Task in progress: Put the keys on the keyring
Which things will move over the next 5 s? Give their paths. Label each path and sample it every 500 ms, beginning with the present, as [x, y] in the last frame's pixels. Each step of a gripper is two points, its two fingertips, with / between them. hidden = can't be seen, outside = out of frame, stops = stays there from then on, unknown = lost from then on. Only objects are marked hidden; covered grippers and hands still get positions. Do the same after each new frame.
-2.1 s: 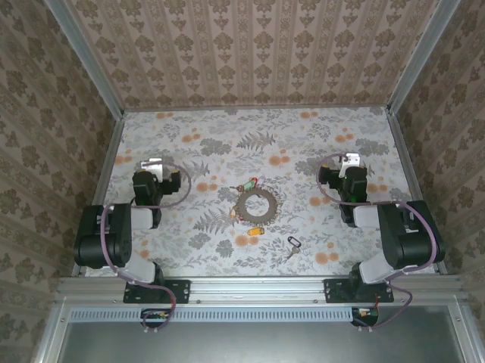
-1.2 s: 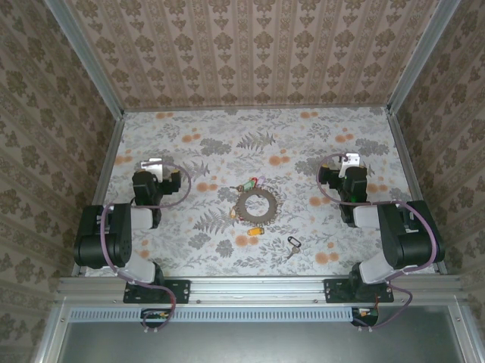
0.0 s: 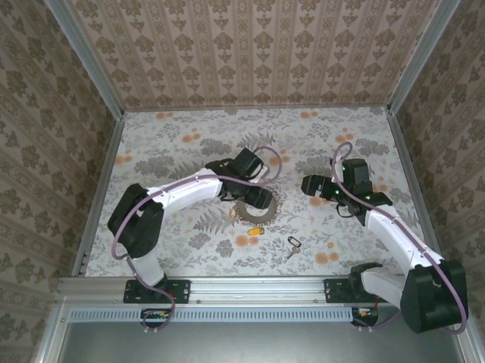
metal keyring disc with tagged keys: [256, 206] [256, 206] [256, 206] [256, 206] [256, 206] [256, 206] [241, 201] [254, 209] [253, 212] [247, 216] [247, 216]
robot's left gripper: [249, 194]/[266, 202] [263, 214]/[272, 221] [264, 219]/[268, 222] [266, 219]/[273, 226] [264, 219]/[269, 224] [266, 222]/[267, 223] [250, 203]/[251, 203] [247, 200]/[247, 200] stops
robot's right gripper: [305, 183]/[327, 187] [305, 190]/[326, 195] [305, 191]/[327, 196] [306, 193]/[328, 199] [310, 191]/[332, 197] [315, 189]/[336, 196] [311, 189]/[331, 194] [280, 187]/[291, 177] [251, 201]/[255, 193] [247, 207]/[249, 201] [252, 202]/[253, 196]

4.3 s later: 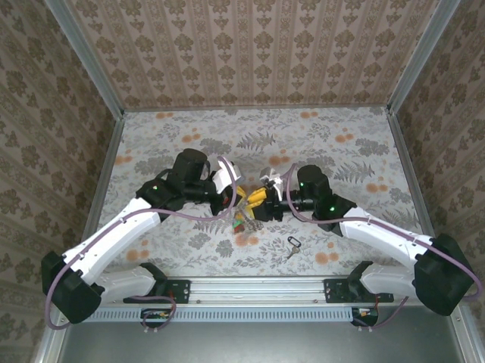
metal keyring disc with tagged keys: [247, 216] [247, 216] [248, 217] [248, 217] [243, 213] [246, 210] [244, 209] [252, 203] [261, 197] [266, 192] [267, 190]
robot's left gripper: [244, 196]/[245, 196] [244, 199]/[244, 199] [245, 199]/[245, 200] [245, 199]/[245, 199] [246, 197]/[246, 197] [245, 196]/[245, 196] [245, 191]/[245, 192] [250, 187]/[250, 187] [255, 184]/[255, 184] stops
robot's right gripper: [245, 208]/[248, 200] [252, 200]/[254, 194] [251, 205]/[251, 201] [248, 209]/[249, 202] [249, 205]/[250, 199] [253, 217]/[255, 209] [252, 212]/[253, 210] [263, 204]/[264, 202] [269, 202]/[270, 200] [272, 202]/[274, 200] [271, 198]/[273, 196]

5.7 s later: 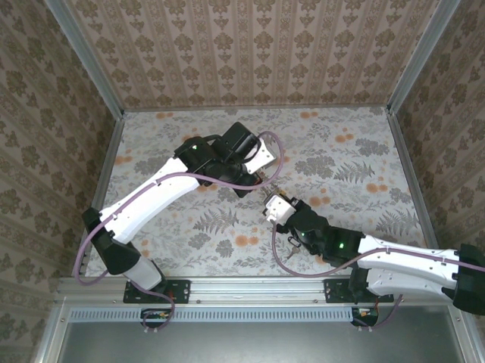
metal keyring disc with tagged keys: [268, 190] [265, 186] [266, 182] [264, 183] [261, 189] [262, 192] [261, 196] [259, 200] stops
robot's left gripper: [254, 182]/[254, 182] [256, 180]/[256, 181] [257, 177]/[257, 177] [260, 171]/[260, 172] [258, 163]/[258, 163] [245, 166]/[253, 176] [244, 181]/[250, 191] [238, 178]/[244, 187] [243, 183]/[249, 194] [247, 187]/[252, 197] [253, 192]/[255, 198]
robot's right gripper: [270, 199]/[272, 197] [271, 199]/[273, 197] [271, 196]/[273, 195] [263, 199]/[265, 197] [267, 201]/[269, 199] [272, 198]/[274, 196] [268, 207]/[269, 204] stops

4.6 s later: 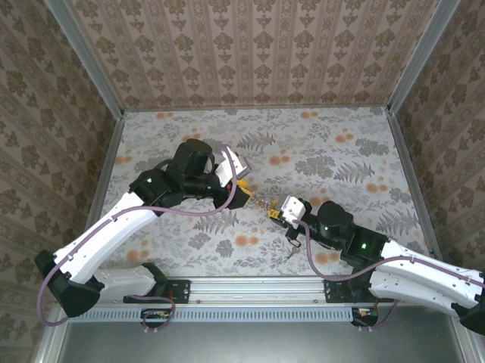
metal keyring disc with tagged keys: [259, 202] [259, 204] [259, 205] [258, 202] [259, 199] [261, 194] [260, 191] [252, 202] [246, 223] stops
robot's left gripper: [247, 187]/[252, 196] [253, 193]/[255, 198] [250, 191]/[250, 191] [246, 187]/[246, 187] [244, 188]/[244, 188] [241, 186]/[242, 186] [239, 179]/[245, 189] [200, 170]/[210, 174] [205, 170]/[215, 174] [217, 176]/[226, 180] [230, 172]/[239, 177]
robot's right gripper: [268, 208]/[269, 206] [268, 209]/[269, 207] [268, 210]/[269, 208] [268, 207]/[270, 205] [268, 206]/[270, 204] [271, 201]/[272, 199] [271, 200]/[273, 197] [262, 204]/[263, 203] [249, 218]/[250, 218] [258, 210]/[263, 210] [273, 192]/[289, 192]

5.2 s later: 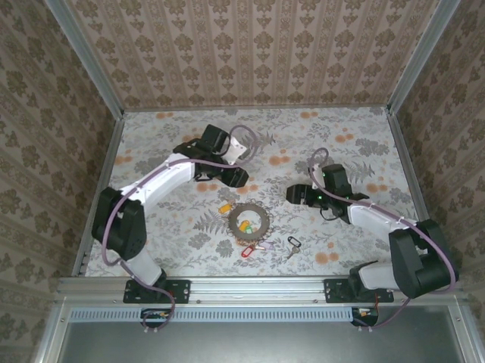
robot's left gripper: [238, 176]/[246, 181] [262, 198]/[266, 202] [272, 208]/[275, 211] [270, 213]/[273, 216] [268, 212]/[272, 216] [269, 215]/[272, 218] [271, 218]/[274, 221] [270, 222]/[273, 226] [264, 233]/[267, 239] [263, 236]/[266, 243] [262, 239]/[265, 245]
robot's right gripper: [287, 193]/[302, 195] [297, 193]/[315, 197] [303, 191]/[322, 196] [309, 187]/[329, 192] [311, 186]/[330, 192] [313, 184]/[332, 191] [315, 183]/[334, 189] [315, 184]/[334, 191] [315, 185]/[335, 191] [315, 189]/[335, 195] [315, 189]/[335, 196]

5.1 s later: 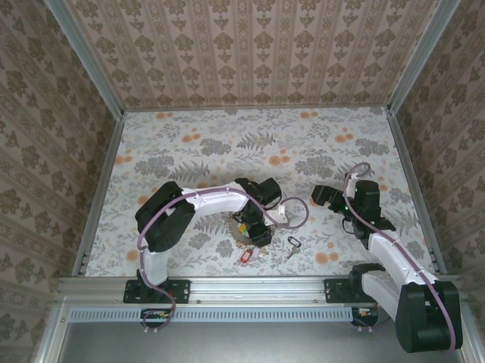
metal keyring disc with tagged keys: [249, 225] [250, 227] [250, 228] [247, 218] [245, 208] stops
robot's left gripper: [262, 239]/[265, 245] [261, 241]/[263, 247] [262, 243]/[262, 246] [261, 235]/[261, 235] [259, 217]/[259, 218] [255, 202]/[260, 207] [247, 180]/[255, 184] [262, 193]/[269, 199] [266, 202]/[270, 207] stops
robot's right gripper: [315, 189]/[335, 196] [315, 190]/[335, 196] [316, 190]/[336, 196] [316, 189]/[336, 195] [316, 187]/[335, 193] [314, 188]/[333, 194] [298, 189]/[318, 192] [299, 191]/[320, 193] stops

